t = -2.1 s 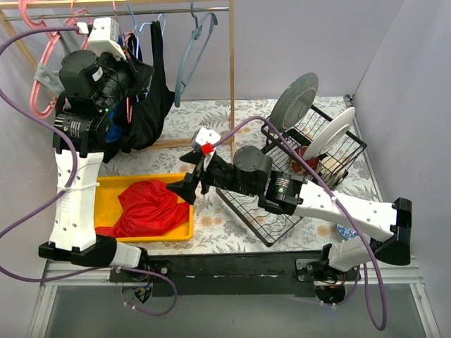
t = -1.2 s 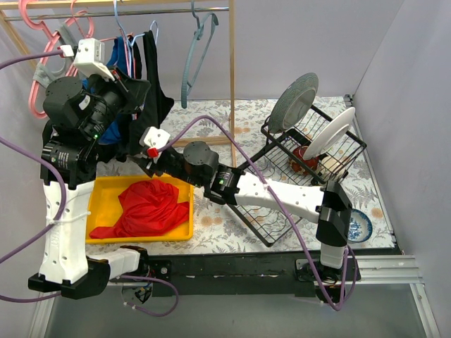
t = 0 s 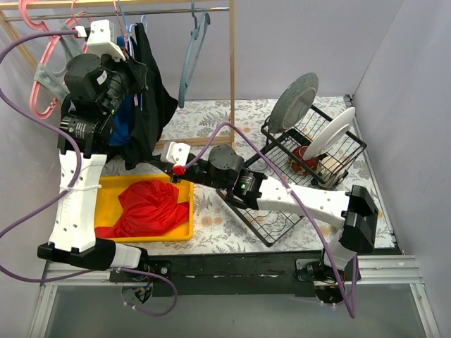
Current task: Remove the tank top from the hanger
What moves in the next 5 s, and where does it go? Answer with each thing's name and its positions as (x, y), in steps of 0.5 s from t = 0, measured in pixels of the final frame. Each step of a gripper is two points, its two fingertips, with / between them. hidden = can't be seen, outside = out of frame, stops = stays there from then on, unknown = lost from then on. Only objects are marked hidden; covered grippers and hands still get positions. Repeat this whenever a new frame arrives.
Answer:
light blue wire hanger: (136, 58) (138, 68) (117, 104) (109, 130) (113, 140) (112, 145) (108, 149) (108, 158) (110, 172) (112, 184) (99, 180)
black tank top: (150, 104) (146, 111) (143, 115) (141, 129) (138, 140) (141, 137) (150, 124) (154, 116) (159, 113) (165, 111) (170, 118)
pink wire hanger: (128, 62) (128, 65) (123, 66) (121, 67) (120, 67) (120, 67) (121, 67) (129, 63) (133, 62) stops
black tank top with white label: (125, 113) (126, 111) (132, 107) (134, 106) (133, 106) (132, 106) (132, 107) (138, 105) (143, 104) stops
robot's left gripper: (144, 64)/(144, 64) (145, 59)/(145, 59) (136, 107)/(136, 107) (130, 134)/(130, 134) (137, 149)/(137, 149) (139, 156)/(139, 156) (129, 163)/(129, 163) (130, 180)/(130, 180) (125, 187)/(125, 187) (134, 202)/(134, 202) (113, 216)/(113, 216)
robot's right gripper: (144, 160)/(144, 160) (155, 171)/(155, 171) (161, 141)/(161, 141) (153, 136)/(160, 123) (141, 143)/(148, 119) (137, 135)/(146, 118) (155, 83)/(155, 83) (157, 61)/(157, 61) (160, 44)/(160, 44) (165, 35)/(165, 35) (164, 36)/(164, 36)

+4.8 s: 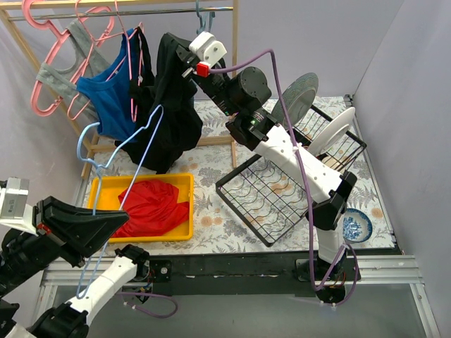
light blue wire hanger: (113, 190) (83, 167) (53, 144) (34, 129) (33, 125) (42, 122) (56, 116) (79, 104) (79, 104) (75, 106) (68, 108)
black tank top: (168, 111) (172, 126) (176, 142) (194, 158) (166, 162) (166, 192) (169, 215) (169, 215) (169, 215) (161, 212) (148, 205)
robot's left gripper: (128, 210)/(128, 210) (70, 211)/(70, 211) (41, 165)/(41, 165) (53, 141)/(53, 141) (51, 137)/(51, 137) (51, 134)/(51, 134) (84, 119)/(84, 119) (111, 107)/(111, 107) (111, 107)/(111, 107) (105, 110)/(105, 110) (98, 110)/(98, 110)
robot's right gripper: (167, 34)/(167, 34) (149, 51)/(149, 51) (134, 59)/(134, 59) (157, 47)/(157, 47) (116, 60)/(116, 60) (135, 161)/(135, 161) (151, 216)/(158, 192) (178, 216)/(189, 195) (178, 211)/(185, 200) (165, 198)/(165, 198) (122, 170)/(122, 170)

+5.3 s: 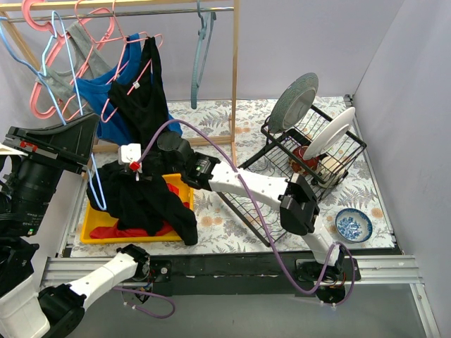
light blue wire hanger: (63, 108) (59, 107) (54, 106) (62, 103) (60, 105) (59, 106) (57, 106) (61, 100) (76, 95) (74, 98) (103, 96)
black tank top: (142, 201) (132, 201) (125, 205) (138, 212) (139, 211) stops
robot's left gripper: (97, 109)/(97, 109) (87, 108)/(87, 108) (86, 109)/(86, 109) (97, 105)/(97, 105) (92, 106)/(92, 106) (92, 107)/(92, 107) (90, 108)/(90, 108) (93, 103)/(93, 103) (108, 99)/(108, 99) (108, 101)/(108, 101) (132, 98)/(132, 98)
robot's right gripper: (116, 173)/(116, 173) (100, 169)/(100, 169) (125, 188)/(124, 188) (162, 200)/(162, 200) (160, 202)/(167, 188) (153, 191)/(164, 174) (132, 204)/(132, 203) (145, 228)/(145, 228) (144, 215)/(144, 215) (126, 207)/(126, 207) (139, 213)/(139, 212)

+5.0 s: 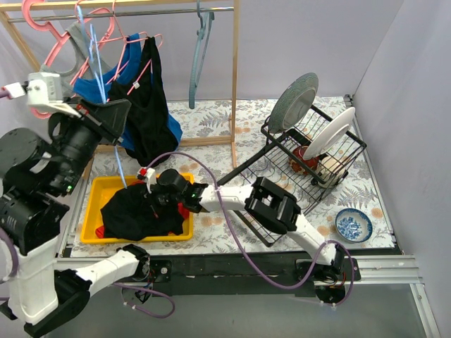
light blue wire hanger: (101, 95) (133, 104) (172, 90) (164, 69) (170, 61) (180, 62) (174, 59) stops
robot's left gripper: (129, 98)/(129, 98) (158, 114)/(158, 114) (190, 96)/(190, 96) (179, 66)/(179, 66) (185, 59)/(185, 59) (180, 62)/(192, 59) (138, 71)/(164, 70) (126, 64)/(152, 58) (121, 61)/(147, 56) (105, 57)/(129, 52) (121, 59)/(131, 58)
robot's right gripper: (138, 214)/(139, 213) (152, 209)/(160, 193) (172, 210)/(179, 184) (185, 208)/(191, 180) (191, 206)/(196, 177) (191, 206)/(196, 177) (184, 196)/(194, 171) (185, 202)/(194, 178) stops

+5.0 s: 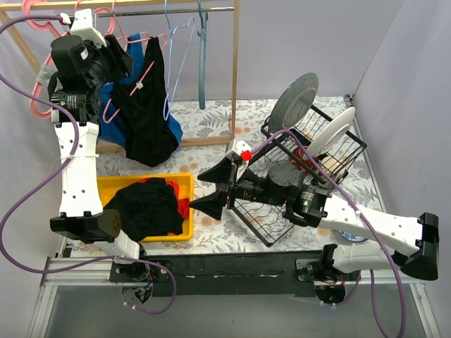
pink wire hanger: (131, 68) (131, 68) (131, 67) (131, 62) (126, 77) (122, 102) (125, 126) (127, 134) (130, 136) (133, 139) (139, 139)
black tank top with white label: (146, 106) (148, 106) (148, 105) (147, 100) (144, 107) (140, 123) (142, 138) (141, 141) (143, 142) (146, 142) (153, 133)
robot's left gripper: (121, 59)/(131, 58) (126, 59)/(133, 58) (131, 55)/(131, 55) (130, 46)/(130, 46) (125, 64)/(125, 64) (120, 92)/(120, 92) (124, 119)/(124, 119) (128, 129)/(128, 129) (131, 131)/(131, 131) (135, 135)/(135, 135) (141, 139)/(141, 139)
robot's right gripper: (188, 203)/(197, 178) (190, 202)/(198, 177) (191, 200)/(199, 174) (191, 198)/(200, 173) (192, 192)/(203, 167) (160, 138)/(180, 113) (139, 127)/(158, 104) (149, 106)/(166, 89) (149, 99)/(163, 86) (160, 85)/(160, 85) (179, 62)/(179, 62)

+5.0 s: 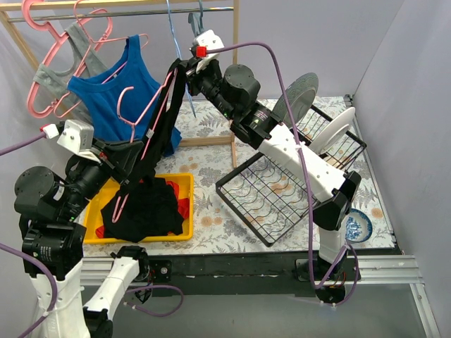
pink wire hanger: (140, 139) (133, 130) (95, 90) (80, 64) (81, 55) (64, 53) (50, 42) (25, 102) (24, 103) (23, 110) (18, 123)
black tank top with white label: (154, 132) (152, 139) (143, 161) (139, 176) (139, 180) (134, 180) (136, 184) (133, 179) (140, 179) (140, 192) (130, 197)
robot's left gripper: (141, 139)/(141, 139) (132, 132)/(132, 132) (87, 88)/(87, 88) (93, 68)/(93, 68) (93, 56)/(93, 56) (75, 58)/(75, 58) (63, 36)/(63, 36) outside outside outside outside
robot's right gripper: (179, 62)/(179, 62) (174, 74)/(174, 74) (140, 121)/(141, 119) (139, 177)/(141, 153) (129, 187)/(131, 161) (128, 173)/(128, 173) (120, 176)/(120, 176) (110, 148)/(110, 147) (114, 120)/(114, 119) (98, 141)/(98, 141) (95, 177)/(95, 177)

